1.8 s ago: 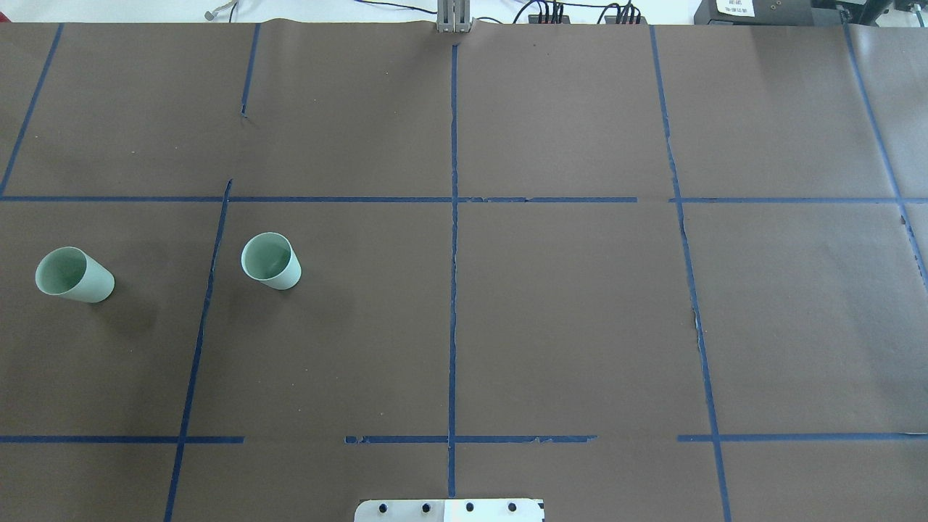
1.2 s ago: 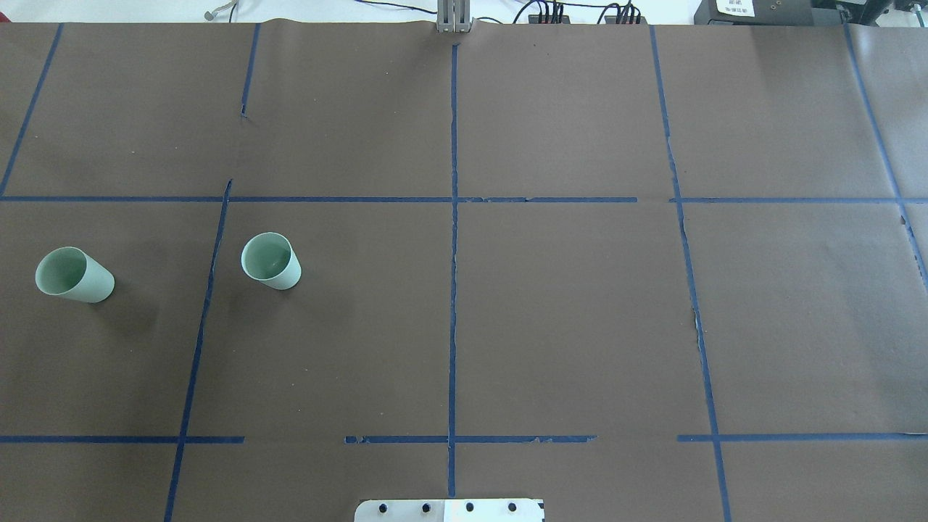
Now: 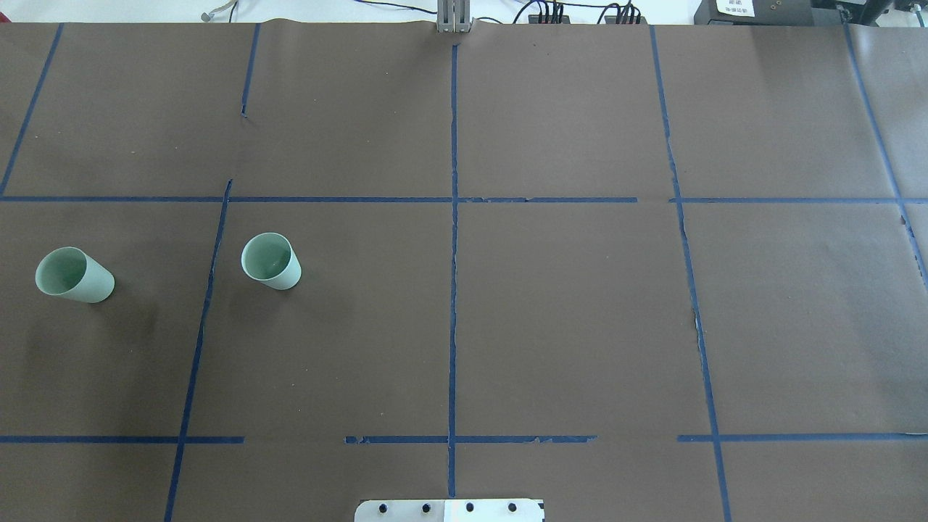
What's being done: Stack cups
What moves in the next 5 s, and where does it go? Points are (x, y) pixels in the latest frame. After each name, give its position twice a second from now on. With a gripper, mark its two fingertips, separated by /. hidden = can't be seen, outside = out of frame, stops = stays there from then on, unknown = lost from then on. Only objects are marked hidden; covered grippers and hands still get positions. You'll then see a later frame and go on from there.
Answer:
pale green cup: (74, 274) (74, 274) (74, 274) (74, 274) (75, 274) (107, 249) (144, 224) (237, 233) (258, 237) (255, 235) (261, 245)
robot's left gripper: outside outside/(16, 249) outside/(54, 268) (7, 279)/(59, 273) (37, 274)/(55, 272) (49, 253)/(51, 253) (117, 232)/(118, 232) (215, 244)/(217, 243) (229, 247)/(231, 246) stops

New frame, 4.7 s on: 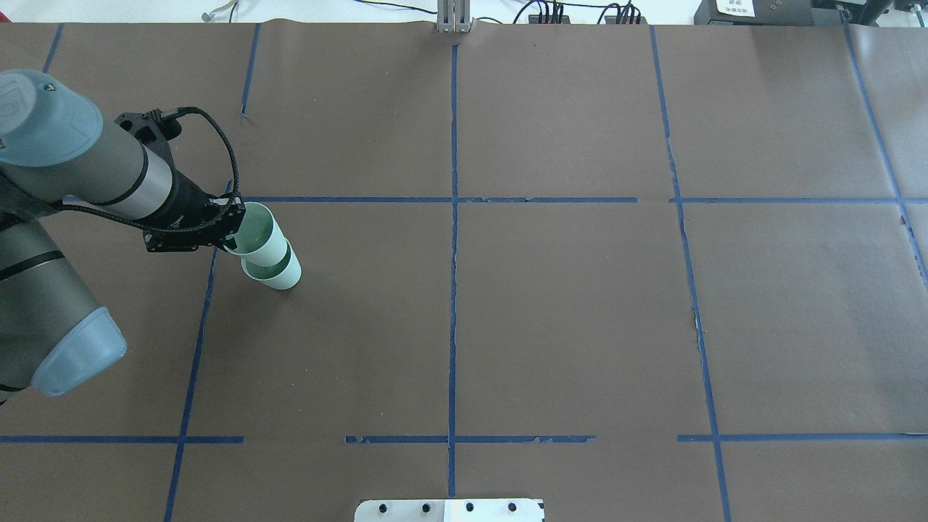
pale green cup: (255, 235) (266, 255) stops
robot's left gripper: (228, 243)/(229, 243) (219, 249)/(238, 241) (178, 250)/(237, 234) (22, 208)/(87, 210) outside outside outside outside outside outside outside

